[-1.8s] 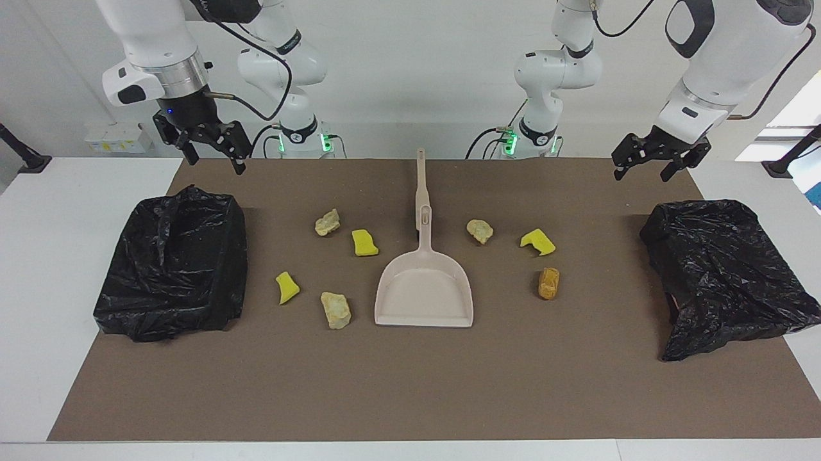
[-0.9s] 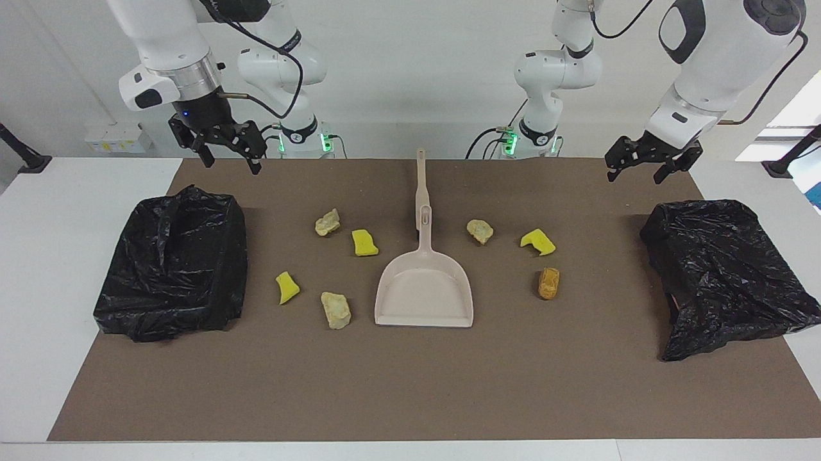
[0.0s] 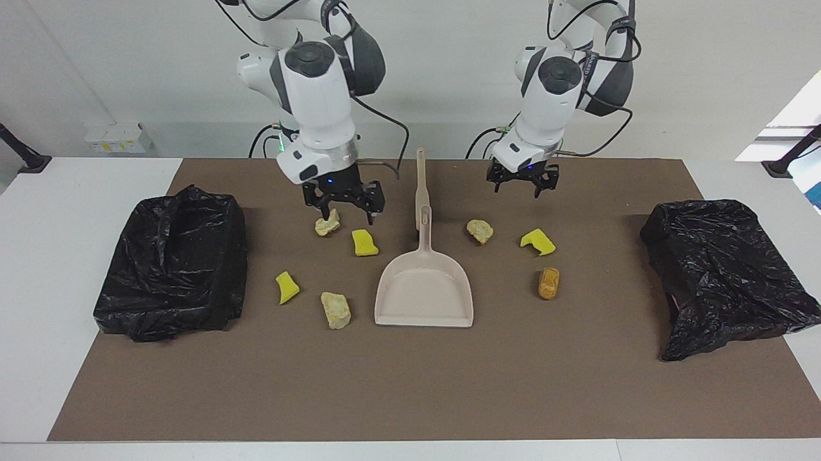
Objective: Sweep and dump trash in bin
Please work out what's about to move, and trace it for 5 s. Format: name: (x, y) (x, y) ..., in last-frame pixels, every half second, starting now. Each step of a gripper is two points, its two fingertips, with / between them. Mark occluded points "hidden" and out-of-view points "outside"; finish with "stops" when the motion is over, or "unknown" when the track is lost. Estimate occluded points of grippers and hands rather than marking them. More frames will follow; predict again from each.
beige dustpan: (423, 282) (423, 282) (423, 282) (425, 282) (425, 282) (427, 279) (418, 286) (412, 286) (412, 273) (418, 263) (428, 258)
beige hand brush: (422, 192) hidden hidden hidden hidden hidden hidden (520, 226) (557, 244) (555, 253) (524, 250)
notched yellow sponge piece: (538, 241) (538, 241) (538, 241) (538, 241) (538, 241) (538, 241) (538, 241) (538, 241) (538, 241) (535, 238) (521, 231)
orange-brown oval lump: (549, 283) (549, 283) (549, 283) (549, 283) (549, 283) (549, 283) (549, 283) (549, 283) (549, 283) (535, 279) (499, 265)
robot's left gripper: (499, 191)/(536, 195) (444, 184)/(477, 189) (405, 167)/(435, 172) (403, 170)/(432, 174) (414, 176)/(424, 177) (423, 175)/(431, 176) (462, 181)/(471, 181) (504, 193)/(514, 193) (551, 210)/(561, 209) (548, 223)/(557, 224) (531, 221)/(540, 225)
robot's right gripper: (326, 217)/(367, 221) (388, 245)/(425, 250) (407, 243)/(443, 248) (405, 231)/(431, 233) (414, 230)/(436, 231) (420, 226)/(431, 226) (384, 239)/(395, 235) (353, 251)/(361, 243) (353, 259)/(357, 248) (363, 256)/(364, 245) (372, 256)/(372, 245)

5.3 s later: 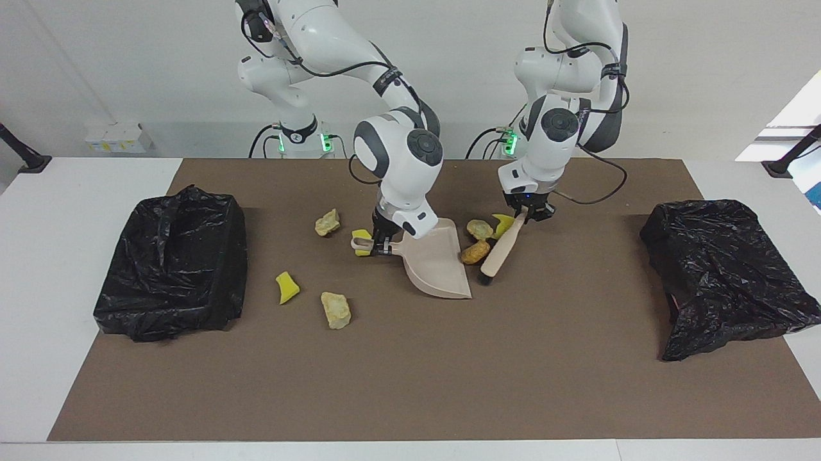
beige dustpan: (428, 257) (428, 257) (428, 257) (426, 252) (425, 251) (417, 255) (407, 257) (377, 256) (306, 247) (228, 236) (184, 236)
beige hand brush: (504, 243) (526, 252) (545, 227) (510, 211) (470, 223) (456, 227) (487, 237) (463, 212) (446, 195) stops
small tan rock: (480, 229) (480, 229) (480, 229) (480, 229) (448, 227) (433, 234) (422, 234) (397, 231) (326, 220) (247, 210) (212, 219)
notched yellow sponge piece: (504, 225) (503, 237) (503, 237) (500, 238) (450, 242) (417, 251) (411, 253) (382, 253) (310, 244) (228, 232) (186, 231)
orange-brown oval lump: (475, 252) (475, 252) (475, 252) (475, 252) (453, 267) (433, 274) (424, 278) (393, 279) (317, 270) (232, 259) (188, 261)
robot's left gripper: (517, 218)/(525, 222) (520, 220)/(530, 221) (525, 194)/(534, 191) (488, 183)/(496, 181) (452, 194)/(461, 194) (445, 196)/(453, 197) (474, 206)/(483, 206) (447, 183)/(456, 182) (434, 169)/(442, 169) (439, 183)/(466, 180) (494, 215)/(526, 210)
robot's right gripper: (374, 255)/(374, 245) (374, 255)/(374, 245) (373, 255)/(373, 244) (372, 251)/(371, 241) (371, 250)/(371, 240) (363, 249)/(364, 239) (346, 251)/(348, 241) (324, 263)/(326, 252) (234, 253)/(237, 241) (156, 243)/(162, 232) (92, 222)/(98, 210)

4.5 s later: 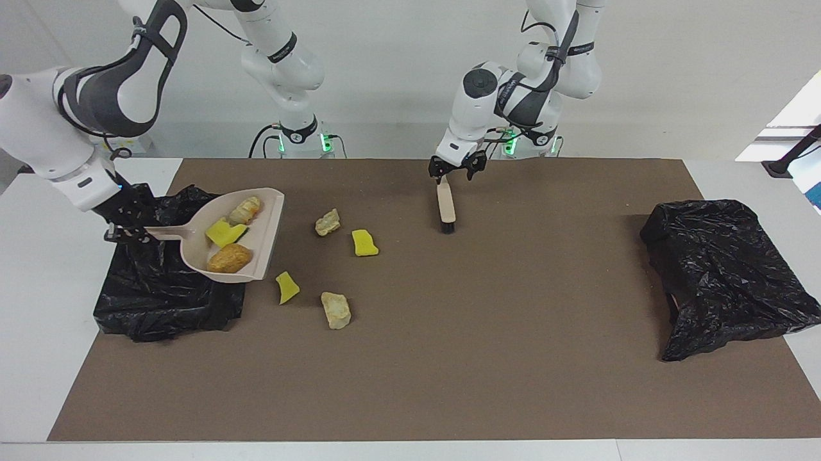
beige dustpan: (226, 236) (182, 236) (145, 234) (146, 217) (130, 208) (162, 210) (231, 240) (307, 280) (384, 299) (446, 305) (467, 308)
small tan rock: (245, 210) (211, 219) (185, 228) (213, 236) (210, 238) hidden (210, 238) stops
notched yellow sponge piece: (226, 232) (184, 231) (152, 229) (176, 221) (178, 222) hidden (185, 236) stops
orange-brown oval lump: (230, 259) (186, 261) (155, 264) (195, 262) stops
robot's left gripper: (440, 184)/(468, 181) (496, 216)/(528, 211) (554, 222)/(589, 221) (594, 206)/(634, 207) (600, 201)/(642, 203) (604, 199)/(646, 201) (612, 191)/(654, 193) (611, 190)/(653, 193) (610, 189)/(652, 192) (606, 188)/(648, 190) (601, 194)/(643, 197)
robot's right gripper: (153, 243)/(159, 231) (91, 221)/(97, 209) (65, 213)/(72, 201) (69, 192)/(75, 180) (51, 176)/(56, 164) (73, 163)/(79, 151) (165, 194)/(174, 185) (263, 230)/(275, 224) (359, 236)/(372, 233) (436, 249)/(448, 249) (450, 248)/(462, 247)

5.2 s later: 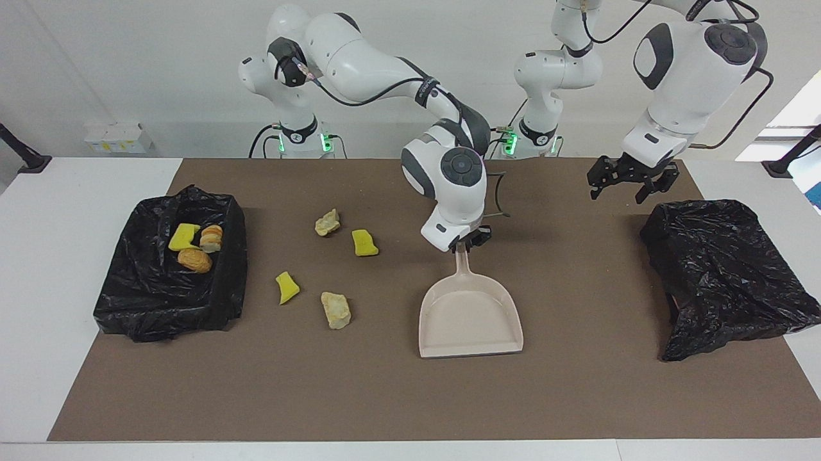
beige dustpan: (470, 309) (462, 312) (460, 312) (460, 312) (460, 312) (460, 312) (460, 312) (464, 314) (466, 312) (468, 299) (471, 282)
beige hand brush: hidden hidden (444, 192) (444, 192) (444, 192) (444, 192) (444, 192) (432, 189) (376, 192) (337, 197) (318, 204)
robot's left gripper: (595, 196)/(637, 200) (591, 196)/(633, 200) (599, 193)/(642, 198) (561, 212)/(603, 218) (488, 254)/(527, 257) (441, 263)/(477, 265) (443, 263)/(469, 263) (455, 263)/(467, 263) (480, 262)/(491, 266) (507, 261)/(515, 270) (519, 260)/(523, 271)
robot's right gripper: (454, 251)/(466, 250) (440, 256)/(459, 256) (432, 238)/(469, 237) (432, 188)/(467, 185) (433, 158)/(463, 155) (424, 154)/(453, 152) (434, 158)/(444, 157) (433, 157)/(442, 157) (380, 154)/(389, 155) (340, 162)/(348, 166) (340, 167)/(347, 171)

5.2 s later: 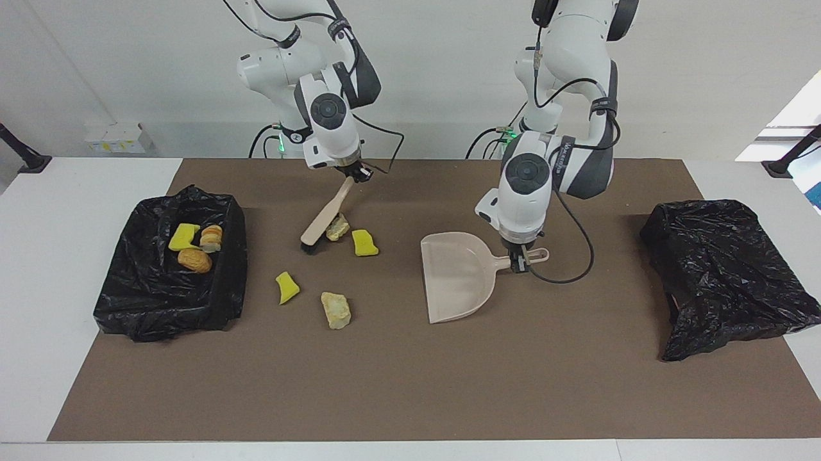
beige dustpan: (464, 273) (438, 252) (436, 247) (436, 247) (440, 253) (448, 260) stops
beige hand brush: (328, 213) (359, 243) (402, 245) (396, 245) (362, 245) (299, 258) (282, 267) (320, 264) (365, 258) (407, 239) (402, 235)
small tan rock: (336, 228) (371, 256) (410, 265) (415, 263) (420, 269) (430, 277) (435, 279) stops
blocky yellow sponge piece: (364, 242) (394, 269) (423, 266) (434, 263) (443, 267) (453, 273) stops
small yellow sponge wedge: (286, 287) (286, 287) (286, 287) (286, 287) (286, 287) (284, 287) (289, 285) (329, 280) (377, 274) (422, 255) (419, 256)
large pale yellow rock: (335, 310) (335, 310) (335, 310) (335, 310) (335, 310) (335, 310) (335, 310) (340, 311) (367, 317) stops
robot's left gripper: (512, 256)/(515, 267) (483, 237)/(485, 247) (479, 231)/(481, 240) (479, 232)/(482, 241) (484, 234)/(487, 243) (494, 235)/(498, 244) stops
robot's right gripper: (350, 176)/(357, 180) (379, 204)/(387, 208) (404, 207)/(413, 208) (393, 208)/(402, 207) (353, 202)/(363, 202) (305, 214)/(315, 217) (275, 223)/(285, 225) (314, 219)/(324, 219) (353, 216)/(363, 215) (394, 198)/(403, 196) (391, 190)/(401, 187)

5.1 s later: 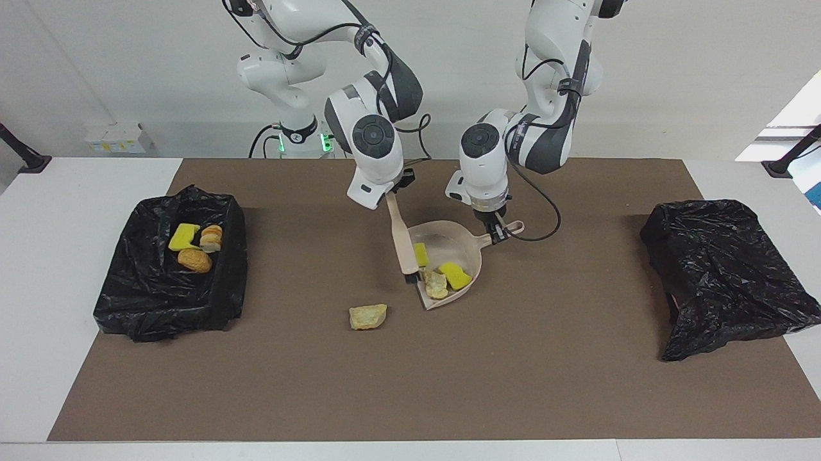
beige dustpan: (448, 260) (448, 260) (448, 260) (448, 260) (448, 260) (448, 260) (455, 265) (472, 273) (519, 276) (584, 268) (658, 244)
beige hand brush: (402, 234) (370, 268) (341, 303) (352, 310) (390, 295) (412, 268) (402, 244) (383, 223) (406, 200) (419, 192) (416, 195)
small tan rock: (435, 283) (435, 283) (435, 283) (435, 283) (441, 274) (448, 258) (454, 256) (472, 264) (517, 268) (582, 260) (657, 239)
blocky yellow sponge piece: (455, 275) (455, 275) (455, 275) (455, 275) (461, 268) (466, 259) (469, 264) (487, 273) (535, 279) (600, 274) (673, 253)
small yellow sponge wedge: (418, 256) (418, 256) (418, 256) (418, 256) (418, 255) (418, 253) (421, 253) (430, 255) (471, 257) (532, 250) (609, 225)
large pale yellow rock: (367, 316) (367, 316) (367, 316) (379, 308) (407, 286) (428, 264) (434, 263) (447, 273) (493, 276) (557, 269) (632, 243)
robot's left gripper: (491, 234)/(496, 243) (491, 234)/(496, 243) (491, 234)/(496, 243) (491, 234)/(496, 243) (491, 232)/(496, 241) (491, 232)/(496, 240) (490, 237)/(495, 245) (518, 247)/(523, 257) (570, 253)/(576, 264) (640, 248)/(647, 259) (717, 232)/(724, 243)
robot's right gripper: (385, 193)/(394, 190) (331, 216)/(341, 213) (315, 251)/(325, 248) (310, 265)/(320, 262) (358, 247)/(367, 243) (382, 219)/(391, 215) (367, 194)/(376, 191) (366, 177)/(376, 176) (398, 163)/(407, 163) (412, 154)/(420, 154) (408, 157)/(416, 157)

